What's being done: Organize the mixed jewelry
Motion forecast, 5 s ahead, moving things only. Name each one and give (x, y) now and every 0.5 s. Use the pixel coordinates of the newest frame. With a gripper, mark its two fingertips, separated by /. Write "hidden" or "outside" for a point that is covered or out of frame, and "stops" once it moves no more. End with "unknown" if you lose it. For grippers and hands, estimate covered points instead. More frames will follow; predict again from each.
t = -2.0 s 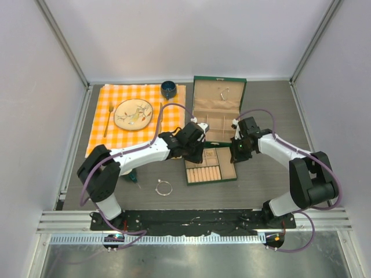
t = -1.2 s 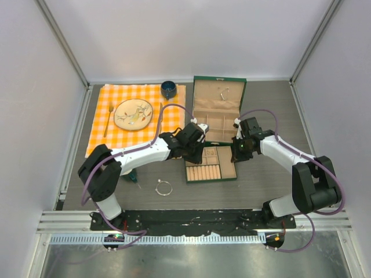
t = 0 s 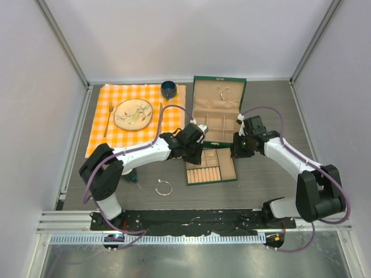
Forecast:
robot's left gripper: (198, 162)/(200, 162) (197, 165)/(199, 165) (197, 170)/(199, 170) (199, 174)/(200, 174) stops
robot's right gripper: (232, 156)/(236, 156) (236, 149)/(240, 149) stops

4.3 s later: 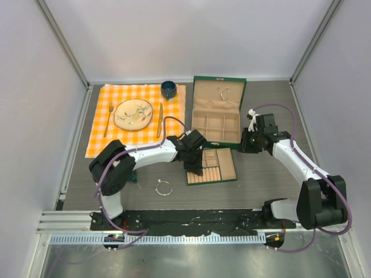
robot's left gripper: (200, 173)/(202, 173) (201, 172)/(203, 172) (202, 173)/(204, 173) (202, 173)/(204, 173) (201, 173)/(205, 173) (201, 170)/(208, 171) (192, 149)/(202, 153) (169, 156)/(176, 170) (161, 164)/(165, 179) (161, 171)/(165, 185) (162, 174)/(164, 184)
robot's right gripper: (239, 150)/(242, 150) (239, 150)/(242, 150) (238, 150)/(242, 151) (238, 151)/(242, 151) (238, 150)/(242, 151) (239, 150)/(242, 151) (237, 150)/(241, 150) (229, 146)/(235, 144) (225, 146)/(231, 143) stops

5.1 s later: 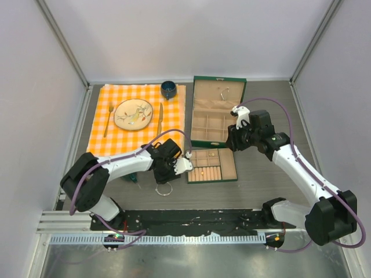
silver bangle bracelet: (164, 188) (166, 186) (167, 185) (179, 163) (197, 130) (203, 119) (205, 121) (214, 126) (215, 134) stops
robot's left gripper: (163, 176)/(164, 183) (164, 179)/(164, 180) (165, 178)/(165, 179) (174, 166)/(174, 166) (194, 124)/(194, 124) (201, 111)/(202, 111) (202, 115)/(202, 115) (212, 120)/(213, 121) (213, 128)/(213, 128) (214, 129)/(214, 130) (214, 134)/(214, 134)
robot's right gripper: (226, 145)/(232, 142) (227, 145)/(232, 143) (229, 143)/(234, 141) (235, 139)/(241, 137) (251, 128)/(257, 127) (250, 127)/(257, 127) (249, 128)/(256, 127) (249, 130)/(256, 130) stops

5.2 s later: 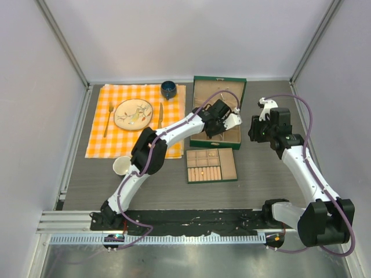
green tray with beige compartments: (212, 166) (212, 166) (212, 166) (212, 166) (212, 166) (212, 166) (212, 166) (212, 166) (212, 165) (210, 162) (206, 157)
robot's left gripper: (214, 134)/(214, 134) (213, 131)/(215, 138) (212, 117)/(216, 126) (189, 111)/(197, 122) (178, 114)/(187, 125) (174, 120)/(184, 130) (163, 116)/(173, 124) (156, 114)/(167, 121) (154, 113)/(165, 120) (152, 113)/(163, 120) (150, 113)/(162, 120)
robot's right gripper: (250, 133)/(256, 132) (250, 133)/(256, 133) (250, 133)/(257, 132) (246, 135)/(253, 134) (229, 151)/(234, 149) (224, 162)/(228, 157) (225, 180)/(226, 171) (226, 185)/(226, 177) (225, 183)/(225, 179) (225, 183)/(225, 182) (217, 177)/(217, 176)

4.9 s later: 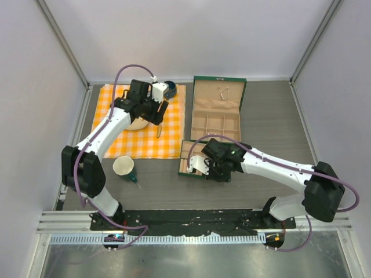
green tray with beige compartments: (206, 160) (207, 146) (214, 127) (216, 123) (216, 123) (216, 124) (217, 122) (217, 119) (219, 117) stops
robot's right gripper: (218, 180)/(218, 179) (221, 165)/(221, 164) (227, 144)/(227, 143) (228, 138)/(228, 138) (229, 138)/(229, 138) (229, 140)/(229, 139) (229, 140)/(229, 140) (230, 139)/(230, 139) (231, 134)/(231, 133) stops

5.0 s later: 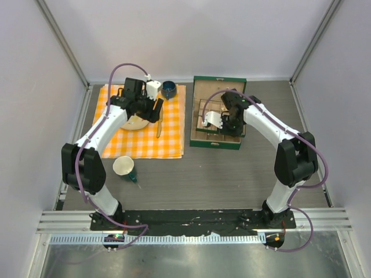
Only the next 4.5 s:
green tray with beige compartments: (221, 118) (217, 124) stops
robot's right gripper: (233, 135)/(233, 135) (229, 140)/(229, 139) (229, 141)/(229, 140) (229, 140)/(229, 140) (229, 140)/(229, 140) stops

